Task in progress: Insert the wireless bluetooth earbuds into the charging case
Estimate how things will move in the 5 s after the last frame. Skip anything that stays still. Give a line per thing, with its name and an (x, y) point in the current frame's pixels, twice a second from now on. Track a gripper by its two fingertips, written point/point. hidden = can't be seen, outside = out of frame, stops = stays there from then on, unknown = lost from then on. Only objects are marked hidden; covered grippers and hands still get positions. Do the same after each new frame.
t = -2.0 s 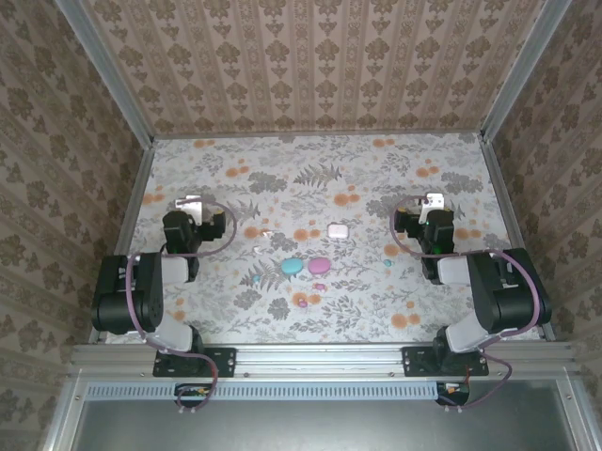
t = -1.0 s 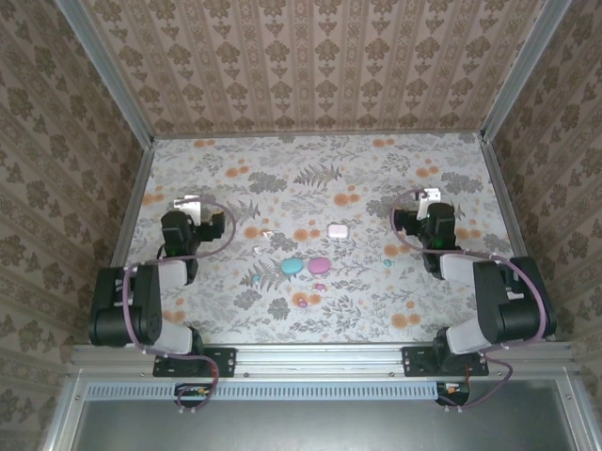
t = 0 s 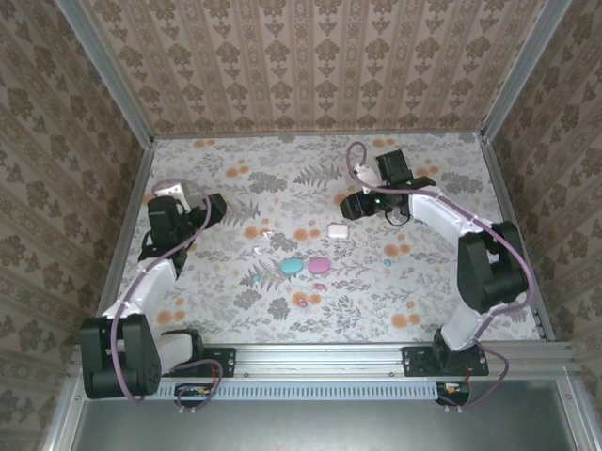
robot's left gripper: (194, 209)/(219, 198) (233, 219)/(257, 214) (235, 217)/(259, 213) (235, 216)/(260, 213) (233, 217)/(259, 214) (234, 217)/(260, 214) (234, 217)/(260, 214) (262, 211)/(279, 208) (304, 201)/(316, 202) (309, 202)/(315, 204) (309, 202)/(315, 203)
robot's right gripper: (343, 210)/(357, 204) (340, 226)/(354, 228) (335, 229)/(352, 221) (339, 239)/(346, 219) (338, 235)/(341, 218) (339, 237)/(340, 223) (335, 236)/(337, 225) (328, 222)/(330, 209) (316, 212)/(319, 197) (315, 206)/(319, 191) (314, 207)/(318, 192)

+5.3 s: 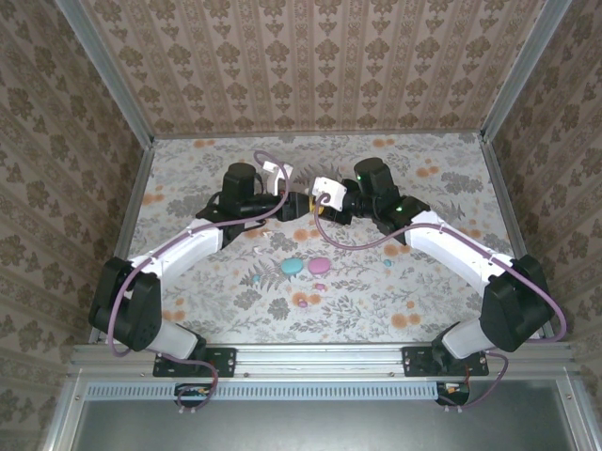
white charging case: hidden hidden (298, 177) (300, 176) (298, 173) (282, 176) (248, 183) (240, 190) stops
robot's left gripper: (310, 202)/(315, 203) (305, 197)/(308, 199) (294, 179)/(298, 184) (295, 177)/(300, 183) (296, 178)/(300, 183) (286, 181)/(291, 186) (243, 189)/(250, 193) (237, 197)/(244, 201) stops
robot's right gripper: (314, 207)/(318, 192) (318, 202)/(330, 177) (316, 161)/(330, 158) (305, 180)/(315, 178) (303, 169)/(313, 169) (301, 154)/(315, 156) (293, 181)/(304, 184) (254, 212)/(265, 212) (254, 230)/(264, 228) (259, 236)/(267, 233) (261, 238)/(268, 233)

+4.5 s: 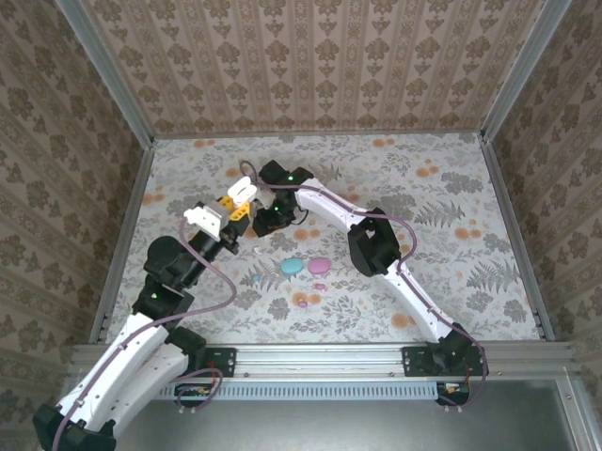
white charging case: (243, 192) (244, 192) (245, 192) (245, 189) (243, 188) (240, 187) (241, 187) (247, 188) (258, 186) (263, 186) (264, 186)
white earbud: (268, 235) (272, 239) (276, 242) (277, 244) (277, 244) (277, 245) (282, 245) (312, 243) (348, 243) stops
robot's left gripper: (239, 198)/(247, 203) (240, 198)/(248, 203) (241, 197)/(249, 203) (248, 195)/(256, 200) (237, 194)/(245, 199) (236, 194)/(245, 200) (236, 194)/(245, 200) (242, 194)/(250, 200) (254, 193)/(262, 199) (259, 193)/(266, 198) (260, 193)/(268, 198)
robot's right gripper: (259, 236)/(267, 233) (261, 238)/(268, 233) (270, 236)/(277, 232) (312, 227)/(323, 224) (273, 228)/(288, 229) (273, 239)/(286, 238) (280, 243)/(289, 242) (314, 241)/(323, 238) (349, 241)/(358, 238) (343, 237)/(357, 240) (344, 239)/(356, 243)

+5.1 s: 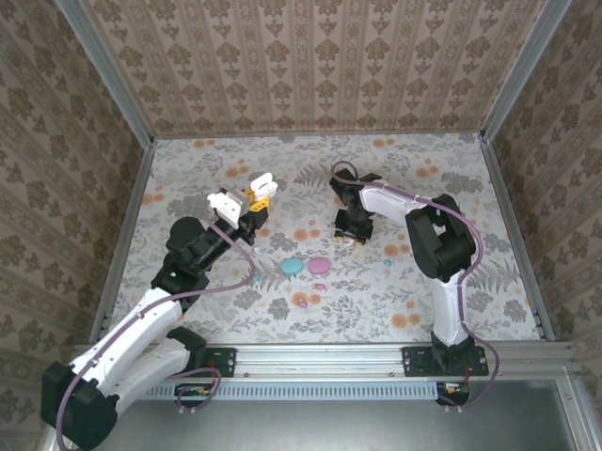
white charging case: (264, 186) (266, 186) (266, 186) (267, 184) (268, 184) (268, 184) (269, 183) (269, 183) (272, 184) (286, 193) (303, 198)
robot's left gripper: (261, 193)/(268, 198) (262, 192)/(269, 197) (263, 192)/(270, 198) (264, 191)/(271, 196) (266, 190)/(273, 195) (266, 190)/(273, 195) (265, 189)/(272, 195) (265, 189)/(272, 195) (267, 190)/(274, 196) (282, 198)/(288, 203) (300, 202)/(305, 208)
robot's right gripper: (343, 239)/(355, 242) (344, 238)/(354, 239) (344, 238)/(353, 239) (344, 238)/(353, 239) (343, 238)/(353, 240) (342, 238)/(353, 240) (342, 238)/(354, 240) (343, 239)/(353, 241) (344, 239)/(352, 240) (349, 220)/(357, 220) (347, 192)/(356, 190)

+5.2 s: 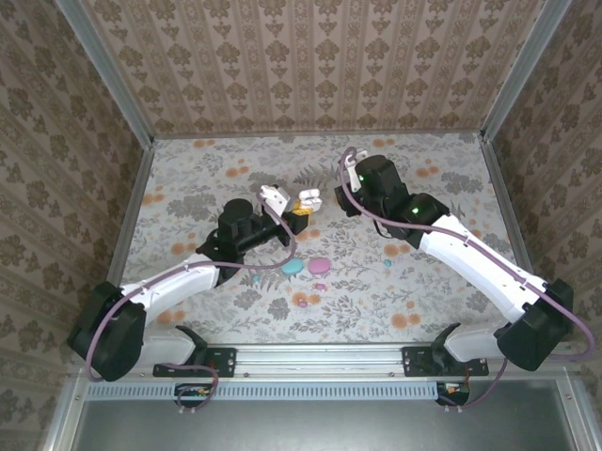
white charging case: (310, 200) (315, 199) (315, 197) (315, 196) (315, 194) (314, 194) (314, 193) (308, 190) (280, 186) (254, 184) (248, 185)
white earbud: hidden hidden hidden (318, 196) (317, 195) (315, 196) (314, 198) (315, 209) (310, 253) stops
robot's left gripper: (306, 205)/(311, 210) (311, 204)/(316, 209) (313, 201)/(318, 207) (313, 201)/(318, 206) (313, 198)/(318, 204) (313, 199)/(317, 204) (313, 198)/(318, 204) (309, 195)/(314, 200) (278, 191)/(284, 196) (247, 192)/(254, 196) (245, 192)/(252, 196)
robot's right gripper: (341, 189)/(349, 185) (329, 189)/(337, 184) (324, 189)/(332, 184) (324, 184)/(332, 179) (323, 185)/(331, 180) (319, 186)/(329, 180) (316, 190)/(329, 182) (329, 181)/(343, 176) (335, 218)/(346, 220) (303, 249)/(315, 248) (307, 250)/(317, 249)

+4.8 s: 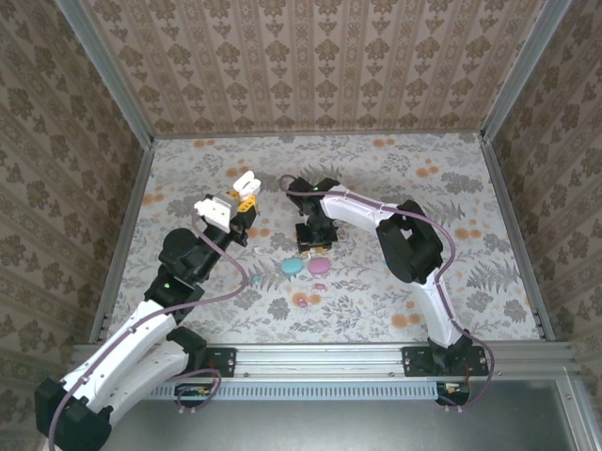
white charging case: (247, 184) (249, 185) (251, 186) (252, 186) (256, 187) (270, 192) (297, 194) (314, 196) stops
white earbud: (310, 253) (311, 253) (312, 253) (313, 253) (317, 247) (329, 225) (326, 202) (322, 191) (317, 197) stops
robot's left gripper: (244, 192)/(252, 196) (246, 193)/(254, 197) (247, 193)/(255, 197) (247, 193)/(255, 197) (251, 194)/(259, 198) (266, 199)/(273, 204) (299, 198)/(303, 203) (312, 201)/(314, 207) stops
robot's right gripper: (306, 252)/(318, 251) (307, 250)/(316, 248) (308, 252)/(317, 251) (310, 253)/(318, 251) (313, 250)/(319, 249) (333, 207)/(339, 206) (333, 180)/(339, 176) (321, 188)/(326, 182) (319, 196)/(323, 190) (315, 202)/(322, 189) (311, 202)/(323, 186)

